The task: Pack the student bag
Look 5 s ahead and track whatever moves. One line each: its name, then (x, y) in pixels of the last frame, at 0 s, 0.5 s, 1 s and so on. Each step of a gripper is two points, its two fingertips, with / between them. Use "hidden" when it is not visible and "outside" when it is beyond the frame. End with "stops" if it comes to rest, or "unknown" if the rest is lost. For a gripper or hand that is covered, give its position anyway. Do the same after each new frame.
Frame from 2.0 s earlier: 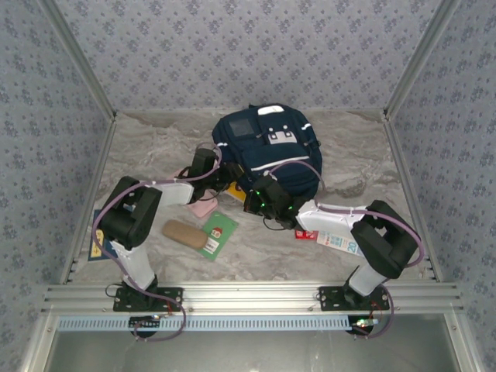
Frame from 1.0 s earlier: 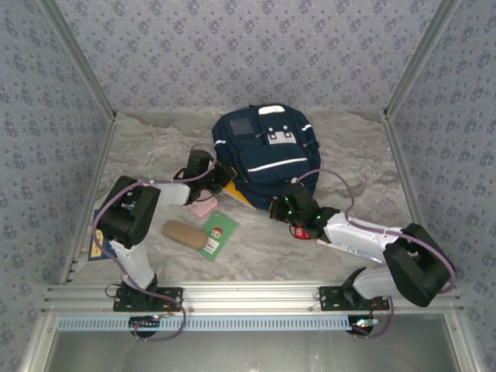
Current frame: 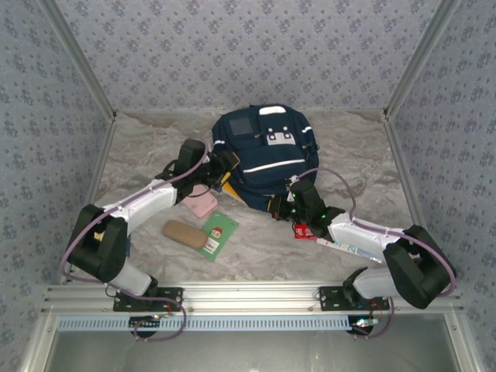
navy blue backpack: (266, 156) (267, 156) (268, 156) (268, 157) (268, 157) (263, 153) (260, 150) (259, 152) (258, 157) stops
robot's left gripper: (229, 173)/(237, 162) (245, 194)/(253, 182) (248, 192)/(251, 187) (244, 184)/(244, 183) (240, 180)/(240, 180) (237, 173)/(237, 173) (236, 167)/(236, 167) (235, 167)/(239, 161) (252, 157)/(265, 158) (270, 182)/(280, 192) (279, 180)/(279, 180)
robot's right gripper: (269, 206)/(270, 206) (267, 207)/(267, 207) (267, 209)/(268, 209) (283, 204)/(284, 205) (295, 200)/(296, 200) (303, 189)/(304, 190) (312, 177)/(313, 177) (314, 164)/(314, 164) (305, 175)/(306, 175) stops

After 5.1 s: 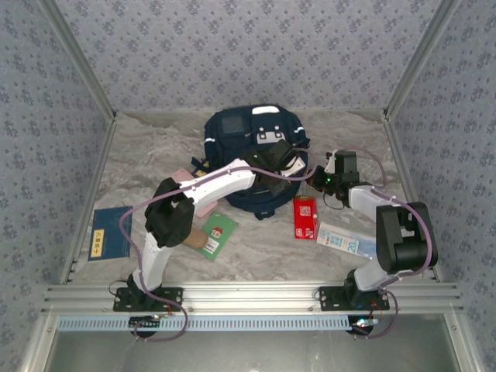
navy blue backpack: (257, 159) (255, 158) (255, 157) (260, 153) (263, 152) stops
clear plastic stationery case: (350, 243) (350, 243) (350, 243) (350, 243) (350, 243) (350, 243) (350, 243) (347, 239) (340, 234) (334, 228) (329, 224)
robot's left gripper: (279, 180)/(279, 180) (276, 171)/(276, 171) (273, 150)/(273, 150) (294, 130)/(294, 130) (292, 124)/(303, 135) (222, 123)/(253, 133) (209, 186)/(234, 189) (207, 193)/(232, 195) (207, 193)/(232, 195) (246, 205)/(268, 214) (285, 208)/(298, 219)
robot's right gripper: (306, 176)/(306, 176) (308, 160)/(309, 161) (317, 150)/(324, 158) (313, 169)/(323, 175) (321, 178)/(334, 184) (312, 188)/(339, 193) (313, 219)/(327, 225) (317, 227)/(324, 230) (318, 224)/(318, 224) (311, 204)/(312, 204) (307, 201)/(307, 202)

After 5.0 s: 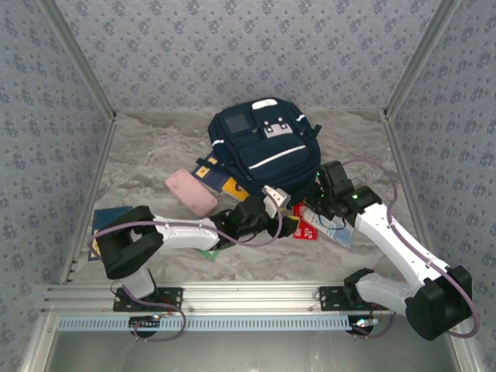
clear plastic stationery case: (329, 224) (323, 219) (321, 216) (323, 208) (309, 183) (270, 166) (268, 167) (273, 167) (293, 169) (329, 183) (340, 192)
robot's left gripper: (285, 208)/(298, 219) (291, 208)/(303, 222) (302, 197)/(312, 204) (310, 195)/(310, 195) (290, 170)/(290, 170) (246, 155)/(246, 155) (243, 156)/(243, 156) (245, 155)/(245, 154) (237, 155)/(252, 153) (263, 139)/(280, 146) (275, 158)/(284, 160)
robot's right gripper: (307, 201)/(307, 201) (304, 193)/(304, 193) (302, 189)/(303, 189) (302, 177)/(308, 185) (319, 163)/(338, 178) (310, 173)/(316, 188) (296, 169)/(296, 178) (291, 176)/(291, 179) (311, 178)/(312, 179) (341, 193)/(343, 195) (349, 200)/(350, 201)

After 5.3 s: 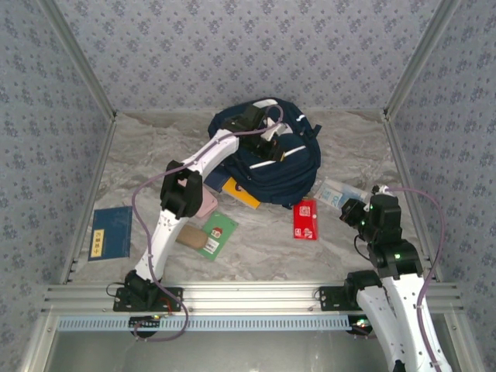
navy blue backpack: (267, 150) (266, 150) (264, 149) (258, 147) (255, 145) (251, 147) (247, 149) (243, 150) stops
clear plastic stationery case: (346, 198) (340, 190) (329, 178) (300, 158) hidden hidden hidden hidden hidden hidden hidden
red flat packet: (305, 218) (305, 218) (305, 218) (305, 218) (305, 218) (305, 218) (305, 218) (305, 218) (293, 215) (278, 210) (270, 202)
robot's left gripper: (282, 159)/(283, 159) (280, 149)/(280, 149) (264, 109)/(264, 109) (262, 106)/(262, 106) (252, 101)/(252, 101) (243, 101)/(243, 101) (245, 116)/(245, 116) (257, 145)/(257, 145) stops
robot's right gripper: (347, 203)/(349, 204) (349, 198)/(351, 199) (339, 185)/(340, 186) (303, 159)/(305, 160) (249, 135)/(260, 145) (273, 146)/(292, 153) (308, 200)/(328, 207) (307, 205)/(322, 217) (301, 200)/(312, 212) (284, 197)/(292, 208) (278, 190)/(281, 198)

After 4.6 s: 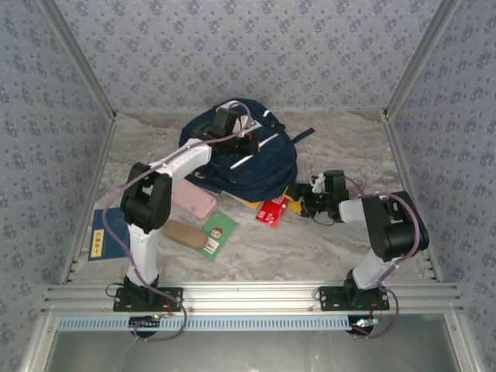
red flat packet: (275, 206) (268, 201) (270, 202) (269, 202) (268, 202) (273, 209) (278, 218) (278, 220) (277, 220) (276, 220) (282, 221)
robot's left gripper: (258, 148)/(258, 148) (256, 148)/(256, 148) (244, 148)/(252, 147) (252, 204)/(252, 204) (245, 201)/(245, 201) (243, 202)/(245, 202) (259, 209)/(268, 209) (264, 210)/(272, 209) (267, 210)/(268, 210) (268, 209)/(268, 209) (263, 195)/(272, 196)
robot's right gripper: (283, 194)/(289, 204) (278, 191)/(281, 198) (284, 198)/(288, 203) (295, 188)/(297, 190) (271, 203)/(271, 204) (272, 211)/(272, 211) (287, 214)/(295, 219) (293, 207)/(301, 214) (282, 199)/(289, 206) (278, 204)/(283, 209) (294, 205)/(295, 206)

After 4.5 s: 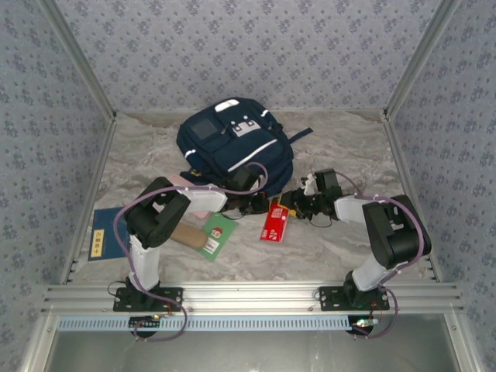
navy blue backpack: (237, 148) (237, 148) (237, 149) (237, 149) (240, 149) (244, 149) (248, 149) stops
red flat packet: (276, 220) (282, 221) (288, 222) (295, 223) (298, 218) (302, 212) (305, 193) (292, 164) hidden hidden hidden
robot's left gripper: (268, 209)/(268, 209) (263, 197)/(272, 197) (244, 136)/(255, 136) (253, 150)/(262, 149) (257, 156)/(262, 155) (261, 148)/(261, 148) (257, 112)/(257, 112) (263, 113)/(263, 113) (265, 107)/(265, 107) (260, 104)/(260, 104) (262, 110)/(262, 110)
robot's right gripper: (277, 203)/(283, 209) (293, 205)/(294, 206) (298, 208)/(299, 209) (299, 212)/(300, 213) (299, 211)/(300, 212) (304, 207)/(305, 208) (318, 182)/(318, 183) (309, 159)/(310, 160) (261, 122)/(266, 132) (266, 128)/(276, 140) (289, 148)/(303, 155)

